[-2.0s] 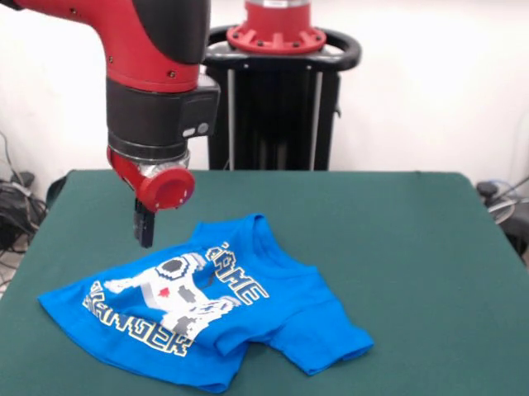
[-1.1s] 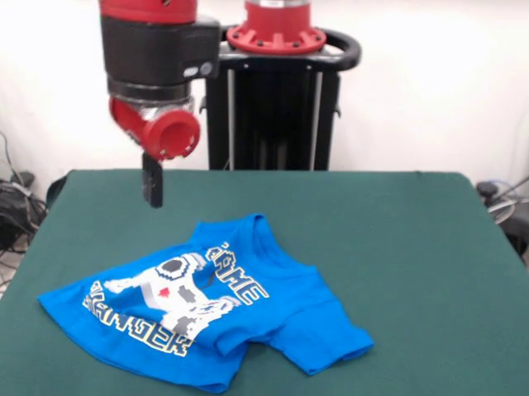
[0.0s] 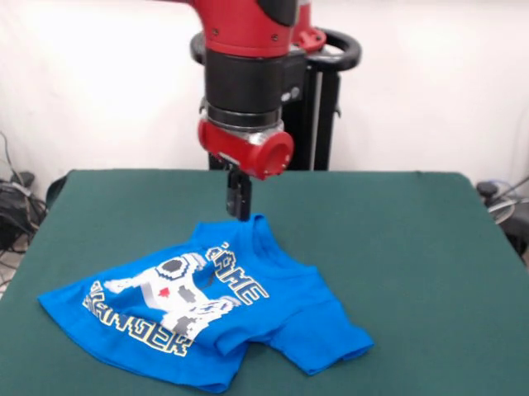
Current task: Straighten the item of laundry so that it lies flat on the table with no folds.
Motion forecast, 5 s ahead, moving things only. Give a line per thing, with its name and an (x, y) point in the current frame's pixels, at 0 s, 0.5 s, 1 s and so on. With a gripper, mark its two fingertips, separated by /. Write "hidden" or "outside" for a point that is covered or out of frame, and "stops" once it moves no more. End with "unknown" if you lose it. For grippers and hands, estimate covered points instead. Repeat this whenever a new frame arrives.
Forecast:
gripper: (239, 217)/(239, 217) (263, 218)/(263, 218) (230, 210)/(230, 210) (196, 207)/(196, 207) (190, 207)/(190, 207) (219, 211)/(219, 211) (246, 221)/(246, 221) (242, 224)/(242, 224) (231, 220)/(231, 220) (219, 222)/(219, 222) (209, 223)/(209, 223)

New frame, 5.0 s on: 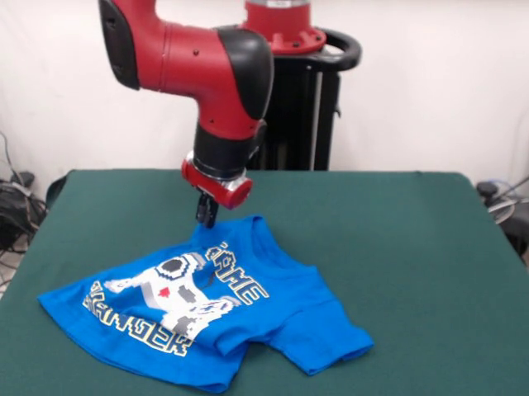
gripper: (209, 223)/(209, 223) (197, 225)/(197, 225) (203, 238)/(203, 238) (220, 246)/(220, 246) (221, 246)/(221, 246) (221, 242)/(221, 242) (215, 232)/(215, 232) (196, 228)/(196, 228) (201, 229)/(201, 229) (205, 229)/(205, 229) (215, 230)/(215, 230)

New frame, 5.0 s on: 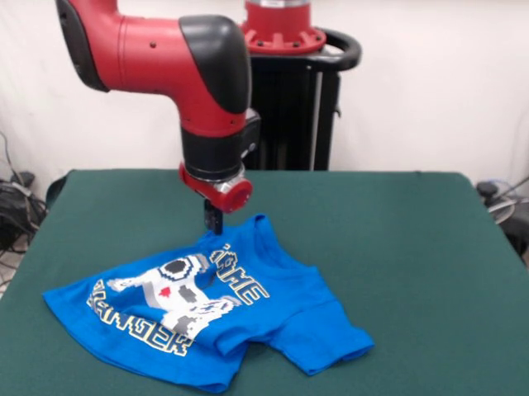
gripper: (216, 230)/(216, 230) (231, 232)/(231, 232) (242, 230)/(242, 230) (233, 220)/(233, 220) (221, 219)/(221, 219) (208, 231)/(208, 231) (194, 230)/(194, 230) (194, 232)/(194, 232) (209, 236)/(209, 236) (230, 239)/(230, 239) (236, 229)/(236, 229)

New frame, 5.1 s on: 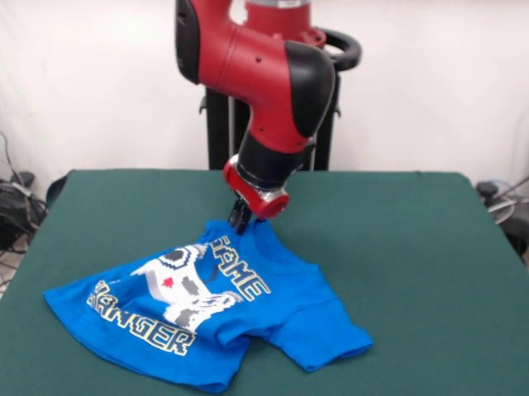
gripper: (237, 228)/(237, 228) (225, 223)/(225, 223) (223, 221)/(223, 221) (210, 216)/(210, 216) (199, 197)/(199, 197) (185, 182)/(185, 182) (172, 196)/(172, 196) (174, 214)/(174, 214) (195, 224)/(195, 224) (206, 229)/(206, 229) (209, 229)/(209, 229)

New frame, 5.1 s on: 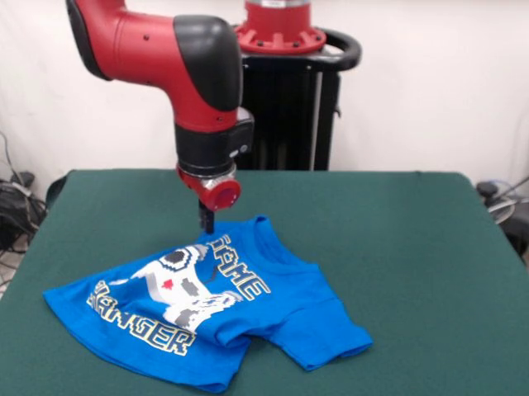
blue printed T-shirt: (211, 303) (211, 303) (210, 300) (208, 297) (205, 296) stops
gripper: (210, 229)/(210, 229) (237, 227)/(237, 227) (251, 224)/(251, 224) (240, 221)/(240, 221) (229, 219)/(229, 219) (223, 218)/(223, 218) (212, 218)/(212, 218) (208, 221)/(208, 221) (218, 223)/(218, 223) (228, 217)/(228, 217) (230, 225)/(230, 225)

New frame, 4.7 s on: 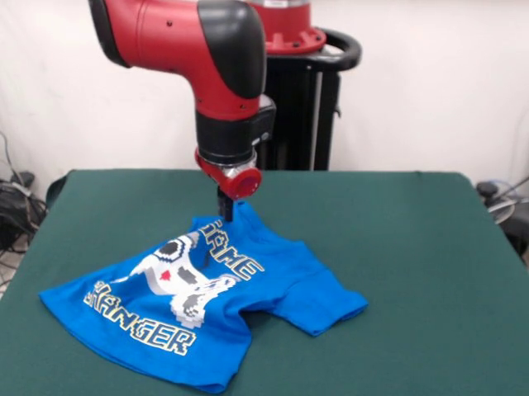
blue printed T-shirt: (203, 295) (203, 295) (203, 295) (203, 295) (203, 295) (201, 295) (201, 295) (201, 296) (203, 297) (207, 300) (227, 305)
gripper: (228, 217)/(228, 217) (232, 233)/(232, 233) (244, 255)/(244, 255) (289, 286)/(289, 286) (320, 296)/(320, 296) (302, 302)/(302, 302) (300, 304)/(300, 304) (301, 305)/(301, 305) (307, 308)/(307, 308) (314, 312)/(314, 312) (380, 344)/(380, 344)

